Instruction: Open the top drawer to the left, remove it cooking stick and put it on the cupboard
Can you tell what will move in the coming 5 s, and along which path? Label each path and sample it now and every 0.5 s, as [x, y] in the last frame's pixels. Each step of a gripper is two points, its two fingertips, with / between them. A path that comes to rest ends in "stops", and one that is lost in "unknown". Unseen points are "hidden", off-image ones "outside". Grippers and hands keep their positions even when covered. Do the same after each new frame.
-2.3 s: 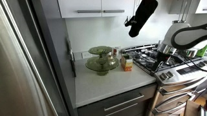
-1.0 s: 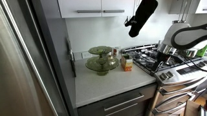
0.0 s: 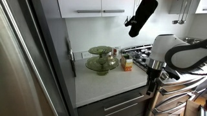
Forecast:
gripper: [148, 86]/[148, 94] [145, 87]/[146, 97] [138, 94]/[142, 104] [129, 98]/[135, 110] [128, 98]/[134, 110] [128, 100]/[135, 112] [127, 100]/[134, 112] [126, 101]/[134, 113] [125, 102]/[133, 114] [125, 102]/[132, 114] [130, 99]/[137, 110]

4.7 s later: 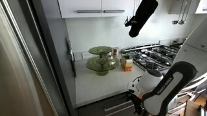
gripper: [127, 102]/[134, 113] [131, 99]/[138, 109] [131, 98]/[140, 108] [132, 98]/[141, 108] [136, 102]/[146, 113] [136, 102]/[145, 112] [136, 102]/[145, 112] [137, 102]/[146, 112] [137, 100]/[144, 110] [136, 97]/[141, 107] [136, 94]/[138, 103]

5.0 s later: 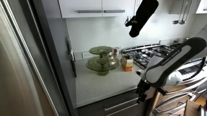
gripper: [136, 94]/[138, 103] [139, 95]/[137, 102] [140, 95]/[137, 102] [142, 98]/[139, 104] [144, 98]/[141, 105] [148, 96]/[147, 105] [150, 93]/[149, 103] [146, 95]/[144, 103] [141, 92]/[140, 99] [137, 91]/[139, 100] [136, 91]/[138, 101]

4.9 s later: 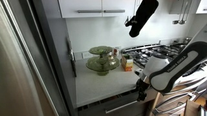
dark gray drawer with metal handle: [120, 104] [120, 104] [122, 106] [125, 108] [127, 110] stops
wooden cooking spoon: hidden hidden [113, 98] [115, 102] [117, 107] [118, 110] stops
gripper: [136, 91]/[138, 101] [136, 92]/[139, 101] [142, 95]/[147, 104] [153, 102]/[160, 111] [160, 103]/[168, 113] [159, 102]/[165, 112] [158, 105]/[164, 115] [156, 114]/outside [155, 114]/outside outside outside

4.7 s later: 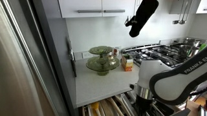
gripper: outside [130, 115]/outside [129, 115]/outside [127, 113]/outside [126, 108]/outside [120, 106]/[113, 114] [119, 108]/[111, 115] [121, 107]/[113, 115] [121, 111]/[118, 113] [121, 108]/[119, 110] [122, 108]/[121, 110]

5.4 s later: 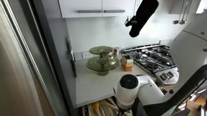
wooden cooking spoon: [118, 109] [118, 109] [119, 107] [121, 103] [119, 87] [115, 83] [110, 85] [107, 86] stops
gripper: [121, 111]/[120, 114] [119, 109]/[119, 112] [120, 106]/[120, 110] [120, 103]/[120, 107] [118, 86]/[118, 90] [114, 81]/[114, 84] [110, 83]/[110, 86] [107, 84]/[107, 86] [105, 80]/[106, 86] [103, 77]/[106, 89] [110, 78]/[111, 91]

